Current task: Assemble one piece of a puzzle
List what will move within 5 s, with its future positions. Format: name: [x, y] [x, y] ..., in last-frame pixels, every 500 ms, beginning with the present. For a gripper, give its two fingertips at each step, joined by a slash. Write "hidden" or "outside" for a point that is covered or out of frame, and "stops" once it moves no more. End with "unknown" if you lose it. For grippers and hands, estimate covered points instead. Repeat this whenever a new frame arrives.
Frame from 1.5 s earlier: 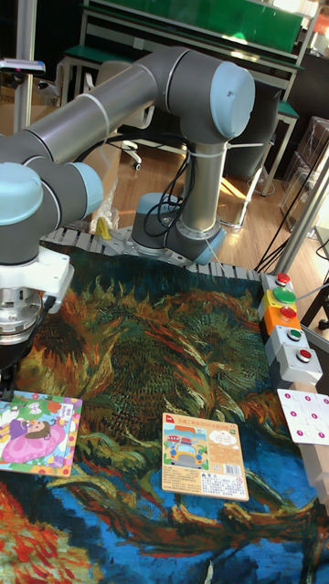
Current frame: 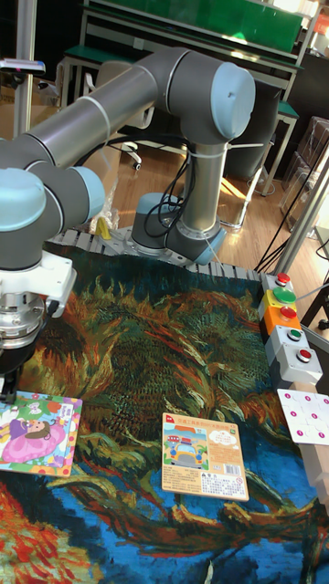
black robot gripper: [9, 403]/[12, 398] [10, 404]/[13, 399] [10, 405]/[14, 400] [11, 403]/[14, 398] [11, 401]/[14, 396] [13, 403]/[17, 398] [16, 404]/[19, 399] [17, 404]/[21, 399] [18, 403]/[21, 398] [14, 404]/[17, 399] [9, 406]/[13, 401]

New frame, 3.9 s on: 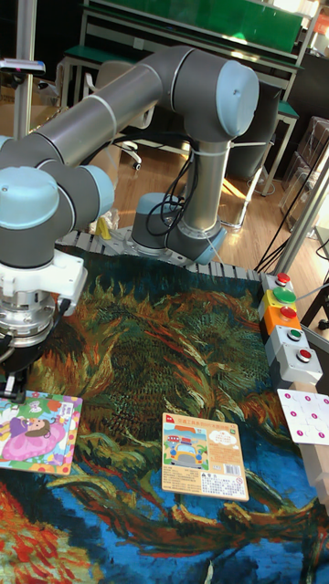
black robot gripper: [19, 402]/[22, 397] [14, 404]/[17, 399] [10, 406]/[13, 401] [6, 407]/[9, 402] [8, 407]/[11, 402] [9, 407]/[12, 402] [9, 406]/[13, 400] [8, 403]/[12, 398] [8, 401]/[12, 395] outside outside

